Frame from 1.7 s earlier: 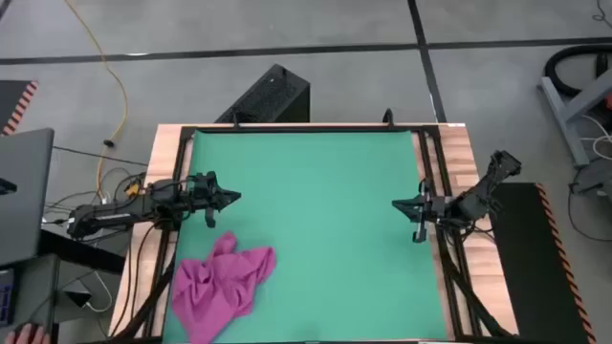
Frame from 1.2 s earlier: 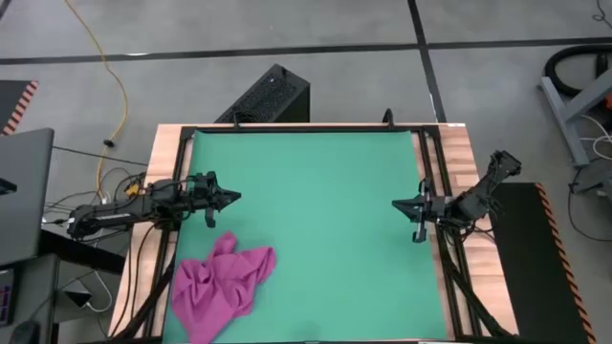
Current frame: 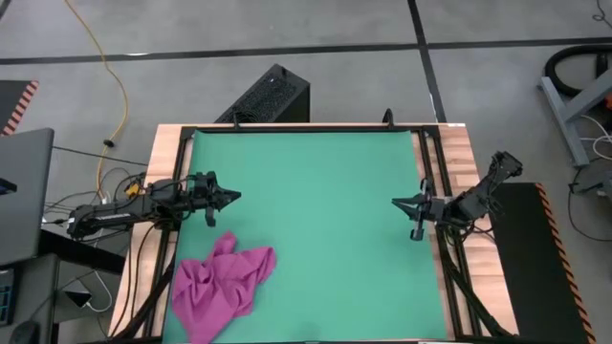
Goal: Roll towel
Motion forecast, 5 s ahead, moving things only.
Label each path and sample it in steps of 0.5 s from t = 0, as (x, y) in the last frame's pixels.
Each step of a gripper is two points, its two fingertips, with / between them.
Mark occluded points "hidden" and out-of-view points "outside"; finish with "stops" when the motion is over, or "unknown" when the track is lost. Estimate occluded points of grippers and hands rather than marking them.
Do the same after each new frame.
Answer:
magenta towel: (218, 287) (218, 287) (218, 287) (218, 287) (218, 287) (218, 287) (218, 287) (218, 287) (218, 287) (218, 286) (238, 275)
robot's left gripper: (241, 194)/(241, 194) (238, 188)/(238, 188) (236, 183)/(236, 186) (227, 211)/(229, 215) (214, 244)/(217, 247) (205, 259)/(208, 263) (209, 254)/(213, 258) (211, 263)/(218, 274) (206, 257)/(214, 268) (204, 266)/(208, 272) (235, 258)/(235, 258)
robot's right gripper: (390, 203)/(390, 200) (394, 199)/(394, 196) (371, 210)/(372, 204) (328, 249)/(326, 233) (326, 252)/(323, 236) (326, 252)/(323, 236) (324, 245)/(322, 229) stops

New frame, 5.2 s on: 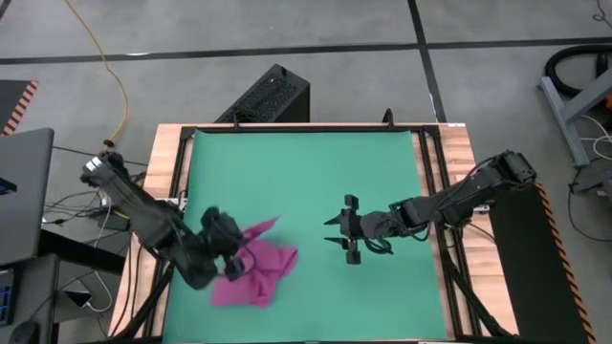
magenta towel: (251, 268) (271, 253) (272, 262) (273, 270) (272, 270) (271, 270) (271, 270) (271, 269) (275, 264) (280, 264) (287, 268)
robot's left gripper: (254, 237)/(254, 237) (257, 229)/(257, 229) (266, 260)/(266, 260) (257, 291)/(257, 291) (257, 285)/(257, 285) (263, 274)/(263, 274) (265, 271)/(265, 271) (268, 264)/(268, 264) (266, 240)/(266, 240) (267, 244)/(266, 245) (275, 261)/(272, 267)
robot's right gripper: (324, 238)/(324, 223) (317, 234)/(315, 218) (296, 239)/(292, 223) (280, 255)/(273, 241) (274, 263)/(264, 250) (274, 264)/(264, 251) (268, 262)/(260, 249) (261, 247)/(261, 247) (286, 233)/(286, 233) (315, 229)/(315, 229) (336, 272)/(336, 272)

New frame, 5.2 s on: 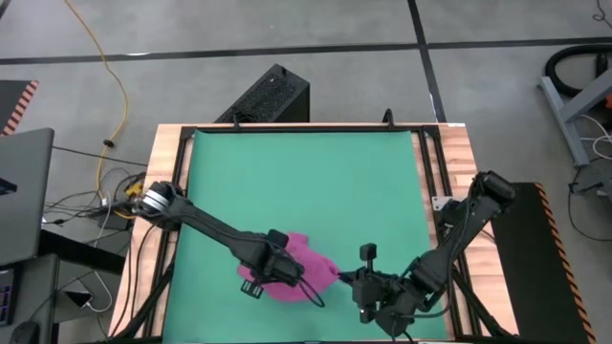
magenta towel: (290, 270) (295, 273) (296, 274) (295, 274) (295, 274) (295, 274) (295, 274) (291, 264) (286, 216) (293, 162) (300, 131)
robot's left gripper: (272, 265)/(269, 270) (298, 232)/(297, 236) (306, 229)/(303, 235) (308, 221)/(302, 231) (305, 224)/(301, 232) (304, 231)/(300, 237) (307, 233)/(307, 233) (293, 219)/(293, 219) (263, 159)/(263, 159) (251, 93)/(251, 93) (236, 92)/(236, 92)
robot's right gripper: (339, 276)/(339, 276) (350, 292)/(350, 292) (345, 306)/(345, 306) (343, 308)/(343, 308) (343, 307)/(343, 307) (344, 305)/(344, 305) (344, 303)/(344, 303) (348, 261)/(348, 261) (335, 187)/(335, 187) (344, 105)/(344, 105) (356, 111)/(356, 111)

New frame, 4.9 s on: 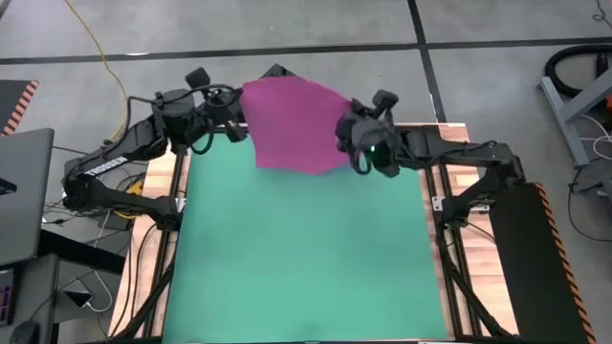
magenta towel: (297, 124) (317, 162) (338, 192) (339, 195) (339, 195) (339, 195) (340, 195) (336, 201) (331, 209) (325, 217) (318, 226)
robot's left gripper: (240, 87)/(240, 87) (229, 152)/(229, 152) (286, 213)/(286, 216) (321, 247)/(320, 255) (333, 257)/(331, 264) (334, 256)/(331, 264) (327, 254)/(327, 255) (310, 240)/(310, 240) (279, 221)/(279, 221) (263, 232)/(263, 232) (249, 237)/(249, 237)
robot's right gripper: (354, 100)/(354, 100) (362, 185)/(362, 185) (351, 225)/(351, 225) (348, 224)/(348, 224) (350, 229)/(350, 229) (350, 229)/(350, 229) (349, 230)/(349, 230) (354, 230)/(354, 230) (351, 243)/(351, 243) (350, 276)/(350, 272) (354, 301)/(356, 287)

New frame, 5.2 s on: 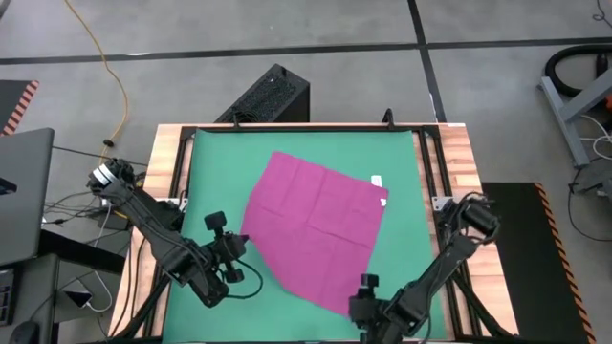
magenta towel: (315, 229) (315, 229) (315, 229) (315, 229) (315, 226) (316, 224) (317, 221) (317, 213) (317, 206) (318, 201) (318, 200)
robot's left gripper: (250, 238)/(250, 238) (251, 238)/(251, 238) (251, 238)/(251, 238) (251, 238)/(251, 238) (251, 239)/(251, 239) (251, 239)/(251, 239) (254, 218)/(254, 218) (256, 190)/(256, 190) (260, 175)/(260, 175) (274, 170)/(274, 170) (280, 159)/(280, 159)
robot's right gripper: (348, 312)/(349, 298) (352, 325)/(350, 311) (349, 323)/(347, 309) (350, 321)/(348, 307) (349, 321)/(346, 308) (352, 310)/(352, 309) (359, 270)/(359, 270) (366, 233)/(366, 233) (362, 217)/(362, 217) (377, 202)/(377, 202) (392, 194)/(392, 194)

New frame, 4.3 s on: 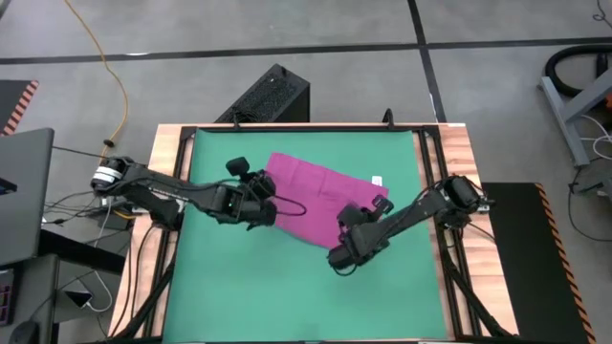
robot's left gripper: (266, 170)/(266, 170) (276, 162)/(276, 162) (273, 162)/(273, 162) (256, 172)/(256, 172) (262, 173)/(262, 173) (266, 166)/(266, 166) (271, 163)/(271, 163) (275, 158)/(275, 158) (276, 159)/(277, 161) (283, 170)/(287, 178) (283, 196)/(283, 196)
robot's right gripper: (364, 208)/(364, 208) (394, 196)/(394, 196) (387, 191)/(387, 191) (387, 190)/(387, 190) (386, 190)/(386, 190) (384, 188)/(384, 188) (384, 187)/(384, 187) (385, 184)/(385, 184) (383, 186)/(387, 183) (375, 183)/(380, 179) (325, 183)/(325, 182)

